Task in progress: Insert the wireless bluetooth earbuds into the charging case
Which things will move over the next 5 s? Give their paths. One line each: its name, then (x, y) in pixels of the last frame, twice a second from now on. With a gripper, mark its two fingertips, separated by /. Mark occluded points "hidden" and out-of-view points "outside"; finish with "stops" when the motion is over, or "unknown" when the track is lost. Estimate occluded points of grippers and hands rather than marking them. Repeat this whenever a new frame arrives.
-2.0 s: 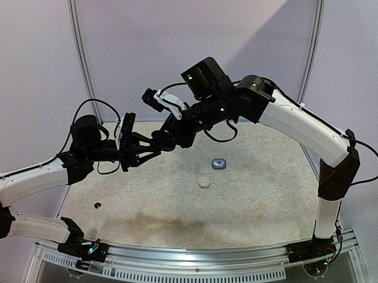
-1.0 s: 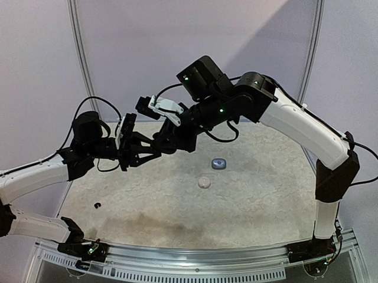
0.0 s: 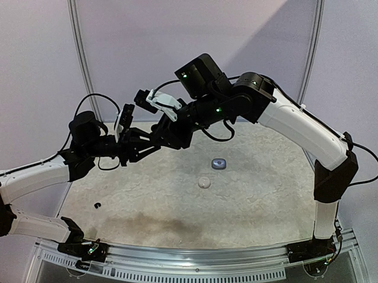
robot's right gripper: (153, 142)/(158, 130) (150, 141)/(157, 126) (152, 135)/(157, 127) (155, 132)/(159, 127) (156, 132)/(160, 127) (156, 131)/(160, 126) (155, 131)/(160, 125) (155, 126)/(158, 123) (157, 127)/(158, 126) (157, 136)/(158, 135) (157, 138)/(157, 136)

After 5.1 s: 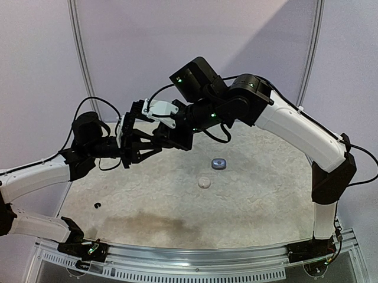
black earbud charging case: (164, 138) (164, 136) (163, 134) (161, 130) (161, 129) (162, 127) (162, 127) (162, 128) (162, 131) (161, 129) (157, 120)
robot's left gripper: (161, 142)/(161, 148) (161, 141)/(161, 146) (160, 138)/(160, 144) (159, 135)/(159, 141) (159, 134)/(159, 139) (159, 133)/(159, 137) (159, 133)/(159, 137) (159, 132)/(159, 136) (159, 137)/(160, 140) (158, 135)/(159, 138) (156, 128)/(157, 132)
robot's right gripper: (157, 138)/(158, 136) (157, 141)/(159, 133) (156, 139)/(160, 129) (157, 123)/(161, 116) (157, 120)/(160, 114) (156, 117)/(157, 115) (157, 121)/(158, 118) (156, 124)/(157, 123) (158, 130)/(158, 130) (158, 130)/(159, 128) (171, 103)/(180, 96)

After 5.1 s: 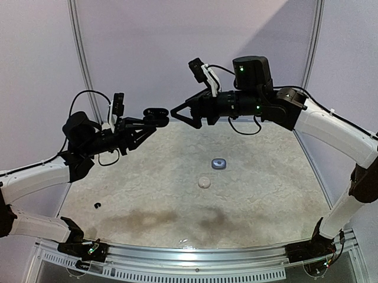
black earbud charging case: (156, 117) (149, 108) (143, 101) (145, 109) (149, 120) (152, 124) (154, 125) (155, 126) (155, 127) stops
robot's left gripper: (154, 123)/(155, 127) (144, 107)/(144, 109) (142, 108)/(142, 111) (142, 113)/(143, 119) (149, 125)/(148, 132) (151, 128)/(150, 133) (152, 130)/(152, 135) (153, 132)/(153, 137) (154, 132)/(153, 138) stops
robot's right gripper: (172, 113)/(186, 103) (170, 111)/(183, 105) (163, 107)/(175, 99) (169, 99)/(179, 91) (171, 95)/(181, 87) (145, 93)/(151, 86) (146, 125)/(149, 118) (148, 127)/(151, 120) (148, 126)/(151, 120) (146, 131)/(149, 125) (148, 128)/(149, 127)

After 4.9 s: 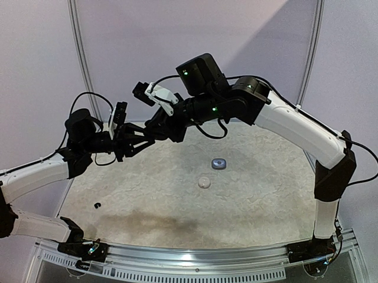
robot's right gripper: (148, 128)/(149, 127) (150, 128)/(150, 127) (154, 114)/(155, 113) (161, 125)/(162, 125) (163, 127)/(163, 126) (164, 130)/(164, 129) (163, 130)/(163, 129) (162, 130)/(162, 129) (162, 129)/(163, 128) (163, 127)/(163, 126) (164, 123)/(164, 122)

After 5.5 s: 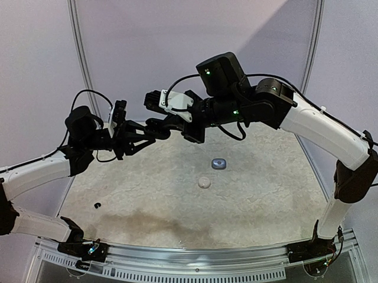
black earbud charging case: (158, 129) (157, 127) (157, 126) (157, 126) (156, 124) (156, 124) (156, 123) (156, 122) (156, 121) (157, 122) (158, 125)
robot's left gripper: (155, 133)/(154, 139) (155, 131)/(154, 136) (155, 130)/(154, 136) (155, 131)/(154, 137) (155, 130)/(154, 136) (155, 129)/(154, 134) (154, 127)/(154, 132) (154, 125)/(154, 129) (154, 126)/(154, 130) (154, 127)/(154, 131) (155, 129)/(155, 133)
robot's right gripper: (163, 125)/(164, 124) (163, 127)/(164, 124) (163, 126)/(164, 123) (160, 130)/(161, 124) (162, 133)/(162, 123) (162, 127)/(163, 114) (166, 113)/(168, 104) (165, 113)/(167, 107) (163, 117)/(164, 114) (163, 116)/(164, 115) (162, 125)/(163, 121)

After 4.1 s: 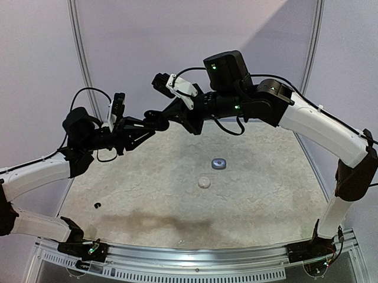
black earbud charging case: (157, 120) (157, 122) (159, 126) (163, 129) (165, 193) (169, 200) stops
robot's left gripper: (154, 126)/(154, 131) (154, 127)/(154, 131) (155, 129)/(155, 133) (154, 128)/(154, 132) (153, 127)/(153, 127) (152, 142)/(157, 149) (152, 172)/(158, 175) (155, 182)/(161, 187) (104, 172)/(117, 179) (87, 189)/(96, 193) (144, 181)/(150, 185)
robot's right gripper: (164, 115)/(164, 113) (162, 118)/(163, 116) (162, 127)/(163, 122) (164, 133)/(165, 131) (167, 137)/(168, 134) (181, 148)/(187, 140) (179, 162)/(192, 156) (181, 176)/(195, 173) (179, 183)/(196, 180) (177, 181)/(193, 179) (183, 192)/(197, 192)

